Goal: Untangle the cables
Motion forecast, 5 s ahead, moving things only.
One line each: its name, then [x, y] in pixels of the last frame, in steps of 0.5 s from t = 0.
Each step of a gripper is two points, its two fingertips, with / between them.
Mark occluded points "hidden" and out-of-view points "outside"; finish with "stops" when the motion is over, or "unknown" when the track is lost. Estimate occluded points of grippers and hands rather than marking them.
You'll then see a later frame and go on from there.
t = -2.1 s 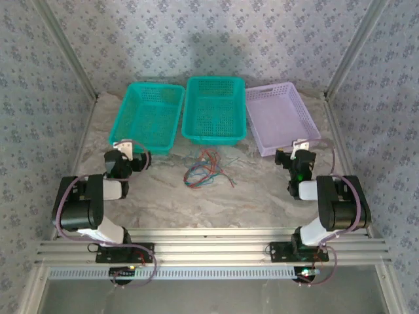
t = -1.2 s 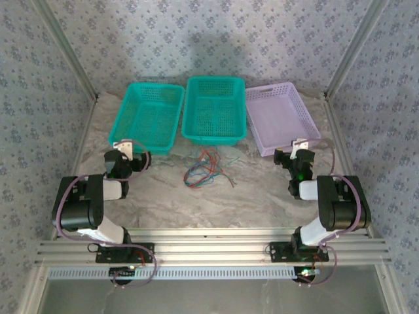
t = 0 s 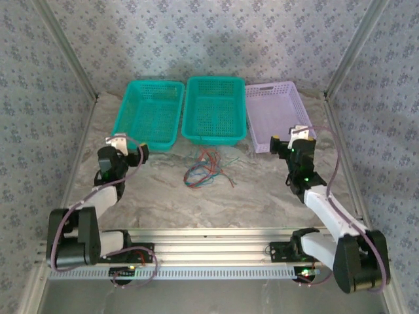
robot's left gripper: [121, 146]/[143, 144] [107, 148]/[124, 133] [118, 149]/[137, 135] [135, 165]/[158, 157] [160, 179]/[181, 175] [173, 179]/[192, 175] [180, 184]/[198, 181] [181, 185]/[197, 182] [181, 184]/[196, 182] [178, 186]/[194, 183] [172, 175]/[190, 171]
robot's right gripper: [278, 136]/[303, 138] [290, 126]/[309, 137] [252, 138]/[272, 141] [227, 156]/[247, 152] [220, 168]/[235, 163] [211, 167]/[220, 164] [210, 166]/[218, 164] [210, 167]/[217, 166] [213, 166]/[214, 166] [214, 162]/[214, 162] [214, 158]/[214, 158]

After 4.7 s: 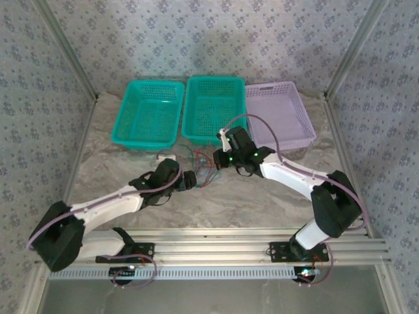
red cable: [206, 166] [206, 163] [206, 160] [208, 157] [209, 155] [209, 154] [206, 157] [204, 159] [196, 166] [191, 172] [200, 172]
blue cable: [203, 171] [204, 171] [205, 170] [207, 170] [207, 168] [206, 167] [205, 172] [202, 171] [192, 174] [187, 176] [198, 178]
bundle of red, blue and green cables: [204, 171] [205, 171] [206, 171] [208, 171] [208, 169] [208, 169] [206, 173] [204, 169] [195, 173] [191, 176] [203, 180]
robot's left gripper: [175, 180]/[192, 177] [173, 179]/[190, 175] [180, 183]/[192, 177] [188, 175]/[193, 169] [189, 177]/[195, 169] [187, 180]/[193, 171] [191, 177]/[194, 172] [188, 172]/[189, 172] [172, 172]/[173, 172] [169, 182]/[169, 181] [186, 178]/[186, 178]
robot's right gripper: [215, 157]/[215, 157] [213, 155]/[213, 155] [214, 151]/[215, 151] [215, 147]/[215, 147] [217, 145]/[217, 145] [217, 143]/[217, 143] [211, 147]/[211, 147] [214, 149]/[214, 149] [242, 152]/[242, 152] [237, 155]/[240, 155] [206, 160]/[214, 158]

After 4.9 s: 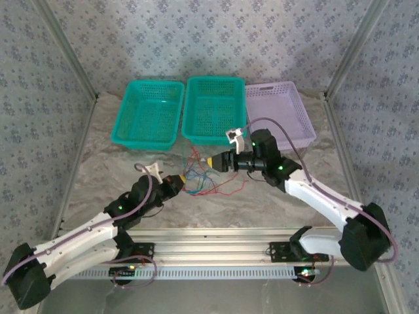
red cable: [199, 171] [202, 172] [205, 174] [213, 166] [231, 151] [253, 136] [264, 125] [269, 116] [274, 113] [276, 116] [276, 117]
blue cable: [197, 178] [202, 179] [206, 181] [211, 179] [208, 180] [199, 183] [194, 183] stops
bundle of red, blue and green cables: [202, 179] [206, 181] [209, 183] [214, 183] [210, 184] [200, 186] [195, 186] [194, 183] stops
robot's left gripper: [182, 178]/[183, 178] [191, 179]/[191, 179] [194, 177]/[194, 177] [195, 172]/[195, 172] [196, 171]/[196, 171] [184, 174]/[184, 174] [173, 173]/[173, 173] [177, 162]/[177, 162] [177, 162]/[177, 162] [178, 163]/[178, 163] [180, 162]/[180, 162]
robot's right gripper: [208, 161]/[215, 158] [200, 157]/[208, 154] [204, 153]/[209, 151] [222, 148]/[223, 148] [250, 143]/[250, 143] [292, 128]/[292, 128] [309, 116]/[309, 116] [311, 100]/[311, 100] [300, 98]/[300, 98] [295, 111]/[295, 111] [290, 115]/[292, 116]

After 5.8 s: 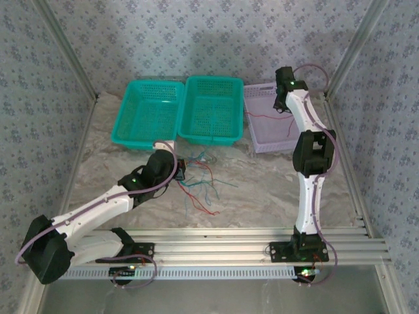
blue cable: [195, 183] [197, 183] [196, 183] [196, 184] [197, 185] [198, 185] [202, 184] [204, 180] [208, 176] [211, 172] [216, 170]
bundle of red, blue and green cables: [197, 183] [199, 183] [198, 183] [198, 185] [199, 187] [201, 188] [205, 186] [207, 184] stops
robot's left gripper: [182, 162]/[182, 162] [185, 162]/[185, 162] [183, 162]/[183, 162] [182, 165]/[182, 165] [185, 169]/[185, 169] [187, 170]/[187, 170] [192, 168]/[192, 168] [196, 164]/[196, 164] [200, 163]/[200, 163] [198, 163]/[198, 163] [192, 165]/[192, 165]
robot's right gripper: [283, 106]/[298, 110] [278, 101]/[295, 106] [278, 101]/[297, 107] [270, 100]/[291, 106] [259, 121]/[281, 126] [244, 151]/[264, 153] [212, 178]/[227, 174] [208, 184]/[221, 179] [211, 175]/[221, 172] [218, 169]/[219, 169] [240, 162]/[240, 162]

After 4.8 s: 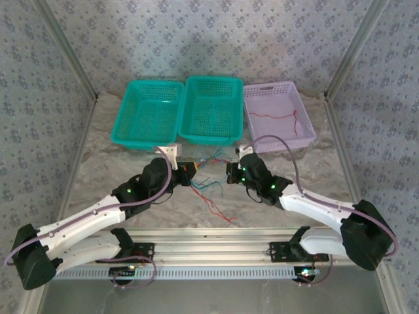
blue cable: [213, 169] [224, 169] [236, 166] [247, 166] [257, 165] [262, 157] [265, 146] [272, 121] [268, 92] [234, 66] [221, 78]
bundle of red, blue and green cables: [208, 182] [206, 181] [205, 180] [201, 179] [197, 178] [191, 178] [185, 178] [180, 179] [181, 180] [184, 179] [188, 180]
robot's left gripper: [195, 164]/[195, 164] [190, 165]/[190, 165] [189, 164]/[189, 164] [182, 162]/[182, 162] [182, 162]/[182, 162] [164, 159]/[164, 159] [161, 160]/[161, 160] [161, 159]/[161, 159] [164, 162]/[164, 162] [169, 162]/[169, 162] [173, 162]/[173, 162]
robot's right gripper: [228, 165]/[228, 165] [255, 160]/[255, 160] [269, 161]/[269, 162] [286, 161]/[286, 161] [292, 161]/[292, 161] [314, 160]/[314, 160] [308, 144]/[308, 144] [303, 90]/[303, 90] [275, 53]/[275, 53] [244, 38]/[244, 38] [222, 60]/[222, 60]

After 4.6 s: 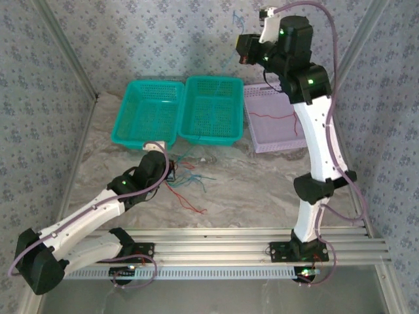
blue cable: [227, 61] [220, 82] [214, 99] [211, 109] [209, 116] stops
bundle of red, blue and green cables: [185, 179] [189, 180] [192, 181] [193, 182] [193, 182] [194, 182] [194, 182] [196, 183] stops
robot's left gripper: [169, 162]/[169, 162] [174, 163]/[174, 163] [178, 165]/[178, 165] [178, 166]/[178, 166] [178, 166]/[178, 166] [179, 166]/[179, 166] [180, 165]/[180, 165] [183, 166]/[183, 166] [186, 166]/[186, 166] [186, 166]/[186, 166] [181, 166]/[181, 166]
robot's right gripper: [239, 39]/[239, 39] [223, 64]/[223, 64] [214, 73]/[214, 73] [210, 96]/[210, 96] [209, 105]/[211, 105] [208, 104]/[215, 105] [214, 88]/[227, 87] [206, 165]/[218, 160] [197, 180]/[207, 174] [201, 175]/[202, 174] [208, 168]/[208, 168]

